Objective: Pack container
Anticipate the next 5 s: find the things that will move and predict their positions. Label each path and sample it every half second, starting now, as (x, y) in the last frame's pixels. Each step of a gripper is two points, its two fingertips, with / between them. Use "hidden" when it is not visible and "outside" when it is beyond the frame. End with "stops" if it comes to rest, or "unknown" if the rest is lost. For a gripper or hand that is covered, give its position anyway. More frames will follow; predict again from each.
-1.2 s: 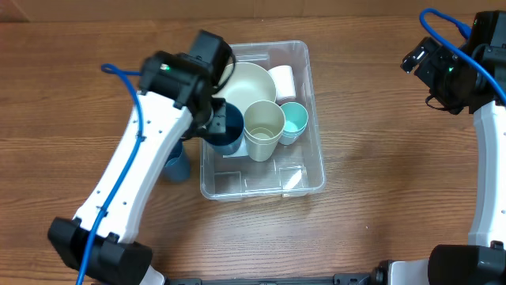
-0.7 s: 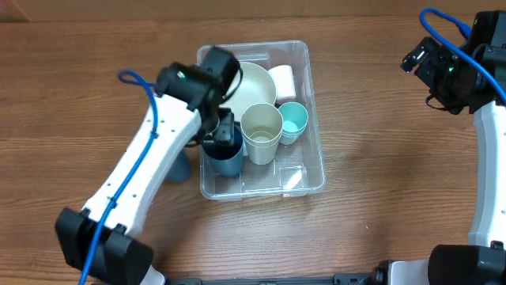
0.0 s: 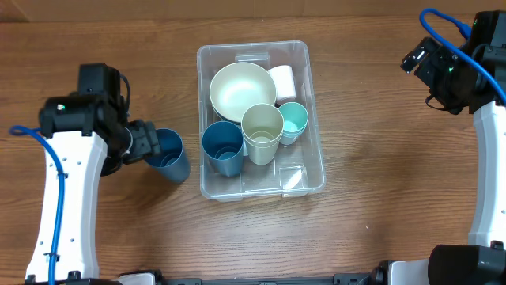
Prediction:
dark blue cup: (224, 149) (224, 149) (224, 149) (236, 137) (234, 136) (232, 136) stops
dark blue cup: (168, 154) (157, 139) (184, 116) (213, 132) (210, 124) (208, 116) (208, 110) (215, 116) (223, 122) stops
stacked beige cups: (262, 133) (262, 133) (262, 133) (277, 136) (273, 135) (269, 134) stops
robot's left gripper: (118, 161)/(154, 148) (133, 143)/(133, 143) (150, 116)/(150, 116) (184, 128)/(188, 128) (188, 121)/(188, 121) (189, 112)/(189, 112) (179, 111)/(180, 111) (159, 104)/(198, 104) (46, 101)/(104, 77) stops
robot's right gripper: (406, 61)/(438, 90) (406, 61)/(438, 90) (406, 61)/(438, 90) (406, 61)/(438, 90) (406, 61)/(438, 90) (406, 61)/(438, 90) (406, 61)/(438, 90) (406, 61)/(438, 90) (406, 61)/(438, 90) (402, 54)/(442, 79) (383, 156)/(429, 163)

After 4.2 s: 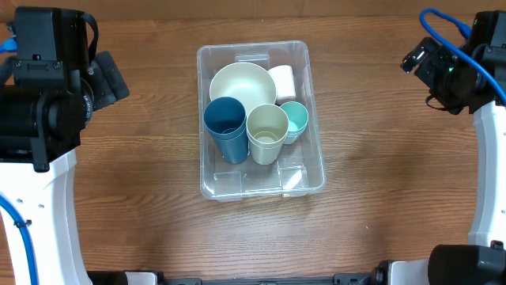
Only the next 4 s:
robot's left gripper: (46, 100)/(104, 77) (46, 101)/(103, 77) (46, 101)/(103, 76) (46, 101)/(103, 76) (46, 101)/(103, 76) (51, 103)/(106, 77) (128, 189)/(170, 183) (135, 198)/(174, 192) (135, 198)/(174, 192)
robot's right gripper: (406, 61)/(438, 90) (415, 77)/(470, 89) (366, 175)/(406, 180) (356, 186)/(393, 191) stops

